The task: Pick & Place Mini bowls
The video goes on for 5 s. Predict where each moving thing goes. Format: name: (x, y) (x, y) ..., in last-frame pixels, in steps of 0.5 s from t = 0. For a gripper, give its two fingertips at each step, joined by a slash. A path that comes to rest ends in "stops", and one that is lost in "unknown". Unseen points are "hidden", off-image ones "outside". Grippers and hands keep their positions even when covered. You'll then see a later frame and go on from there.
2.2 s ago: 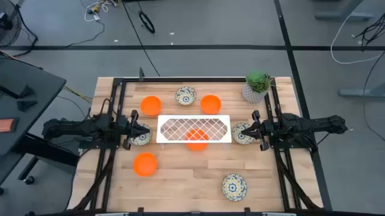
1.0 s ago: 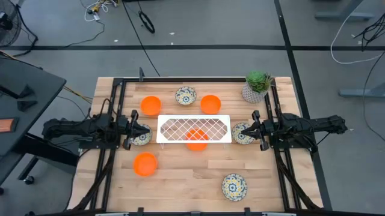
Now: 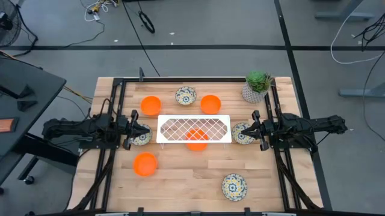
robot's right gripper: (241, 134)/(241, 132) (241, 134)/(241, 132) (241, 134)/(241, 132) (241, 134)/(241, 132) (241, 134)/(241, 132) (244, 131)/(244, 129) (260, 117)/(259, 115) (286, 99)/(286, 99) (309, 85)/(309, 85) (308, 70)/(308, 70) (297, 61)/(297, 61)

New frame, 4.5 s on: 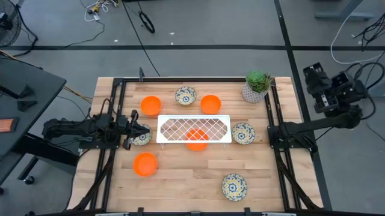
robot's right gripper: (308, 70)/(308, 70) (297, 61)/(297, 61) (288, 56)/(288, 56) (273, 73)/(273, 73) (263, 90)/(263, 90) (257, 100)/(257, 100) (264, 107)/(264, 107) (270, 111)/(270, 111) (272, 113)/(272, 113) (274, 120)/(274, 120) (275, 126)/(275, 126)

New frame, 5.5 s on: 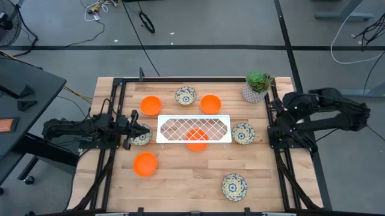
robot's right gripper: (270, 126)/(270, 126) (265, 127)/(265, 127) (260, 131)/(260, 131) (256, 137)/(255, 137) (254, 143)/(253, 142) (254, 145)/(252, 142) (253, 144)/(249, 138) (252, 142)/(247, 136) (250, 144)/(248, 137) (248, 147)/(246, 140) (247, 149)/(246, 142)

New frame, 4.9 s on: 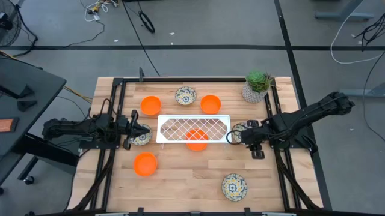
robot's right gripper: (246, 148)/(245, 141) (246, 145)/(245, 138) (244, 129)/(245, 122) (245, 120)/(246, 114) (244, 121)/(244, 115) (245, 124)/(244, 118) (245, 126)/(245, 120) (246, 126)/(245, 121) (245, 124)/(245, 123) stops

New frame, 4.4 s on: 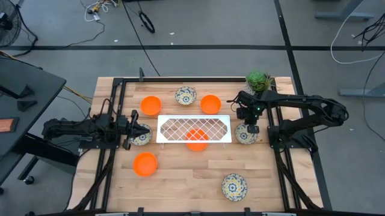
blue and yellow patterned bowl: (247, 133) (247, 134) (248, 134) (249, 134) (248, 132) (245, 129) (228, 126) (211, 122) (196, 120) (188, 124) (180, 127)
robot's right gripper: (245, 124)/(245, 124) (246, 122)/(246, 122) (247, 123)/(247, 123) (250, 125)/(250, 125) (253, 123)/(253, 123) (249, 118)/(249, 118) (236, 115)/(236, 115) (218, 115)/(218, 115) (202, 110)/(202, 110) (193, 116)/(193, 116) (189, 121)/(189, 121)

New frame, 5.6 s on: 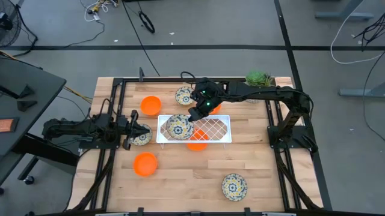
robot's right gripper: (189, 121)/(189, 121) (190, 121)/(190, 121) (190, 120)/(190, 120) (189, 120)/(189, 120) (188, 120)/(188, 120) (190, 121)/(190, 121) (190, 120)/(190, 120) (189, 121)/(190, 120) (188, 121)/(191, 120) (190, 119)/(193, 116) (197, 121)/(199, 117)

